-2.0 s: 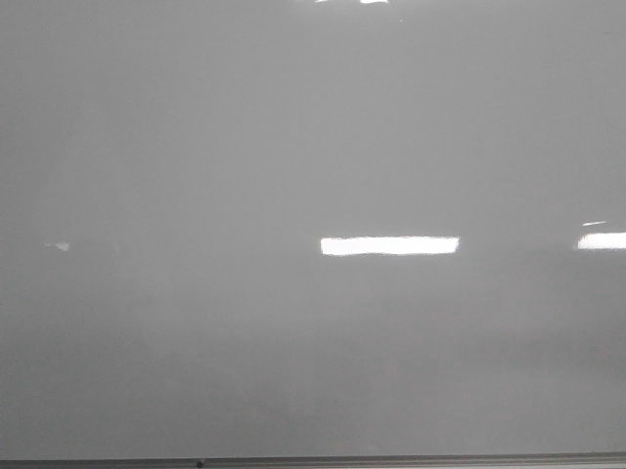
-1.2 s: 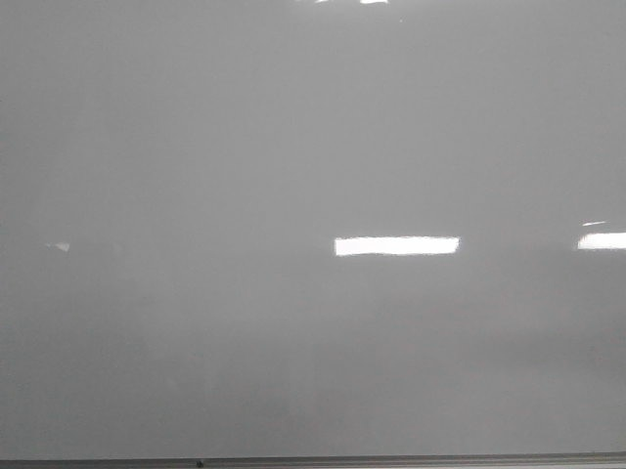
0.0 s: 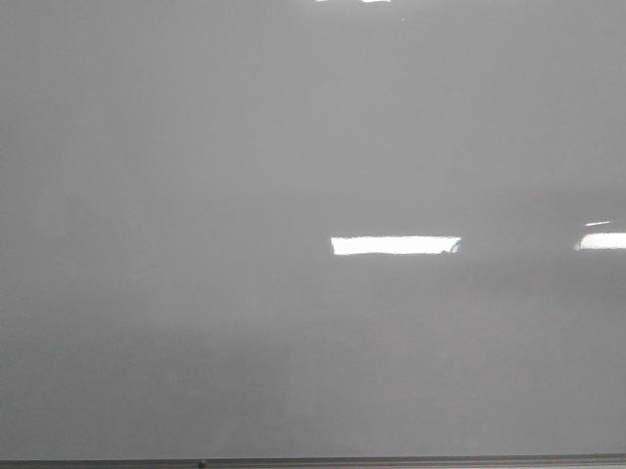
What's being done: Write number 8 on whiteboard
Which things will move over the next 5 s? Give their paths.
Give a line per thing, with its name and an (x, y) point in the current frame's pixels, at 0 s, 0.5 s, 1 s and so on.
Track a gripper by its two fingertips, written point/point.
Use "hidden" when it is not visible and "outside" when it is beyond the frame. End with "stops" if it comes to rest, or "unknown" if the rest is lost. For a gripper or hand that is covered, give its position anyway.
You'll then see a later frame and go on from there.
black-capped whiteboard marker with red attachment: hidden hidden hidden hidden hidden hidden hidden (13, 138) (160, 188) (168, 188) (180, 186)
robot's left gripper: outside outside outside outside outside outside outside (16, 156)/(24, 160) (159, 200)/(156, 211) (169, 205)/(165, 217) (185, 195)/(183, 207)
robot's right gripper: outside outside outside outside outside outside outside outside (512, 23)/(522, 41) (224, 111)/(271, 103) (176, 166)/(224, 147)

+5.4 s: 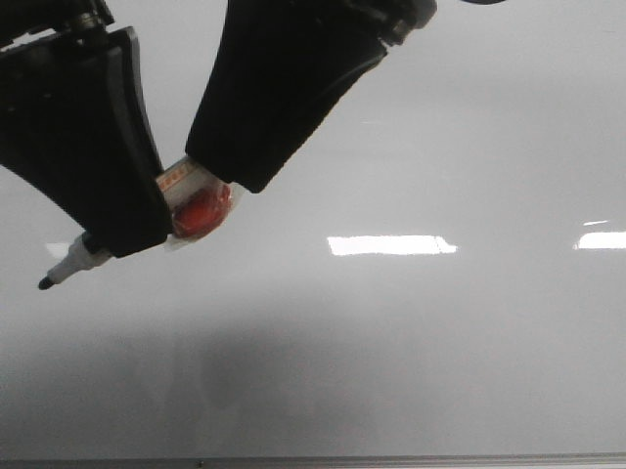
black-capped whiteboard marker with red attachment: (189, 185) (223, 192) (299, 128) (316, 108) (293, 72) (286, 94) (294, 161) (248, 208) (242, 194) (264, 117) (212, 76)
robot's left gripper: (195, 188)/(192, 200) (185, 161)/(189, 193) outside outside stops
robot's right gripper: (183, 164)/(203, 158) (196, 158)/(214, 153) (348, 98)/(361, 103) (342, 87)/(359, 94) (328, 37)/(346, 44) (283, 74)/(301, 78) (288, 151)/(305, 153) (298, 250)/(316, 249) (235, 189)/(254, 190) (310, 90)/(327, 94) (262, 46)/(279, 48)

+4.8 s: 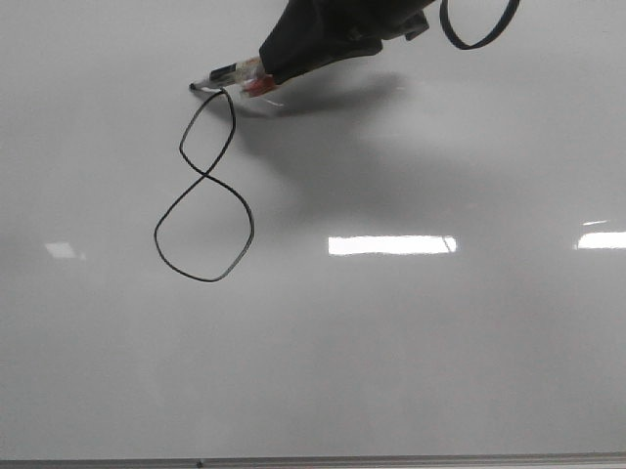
black-capped whiteboard marker with red attachment: (248, 72) (159, 82) (69, 92) (39, 81) (50, 99) (40, 121) (5, 121) hidden hidden hidden hidden
robot's left gripper: outside outside (75, 55)/(57, 99) (62, 80)/(52, 99) (59, 85)/(52, 98) (52, 187)/(61, 192) outside outside outside outside outside
robot's right gripper: (265, 57)/(283, 62) (269, 79)/(276, 69) (88, 60)/(98, 42) (32, 29)/(49, 14) (4, 13)/outside outside outside outside outside outside outside

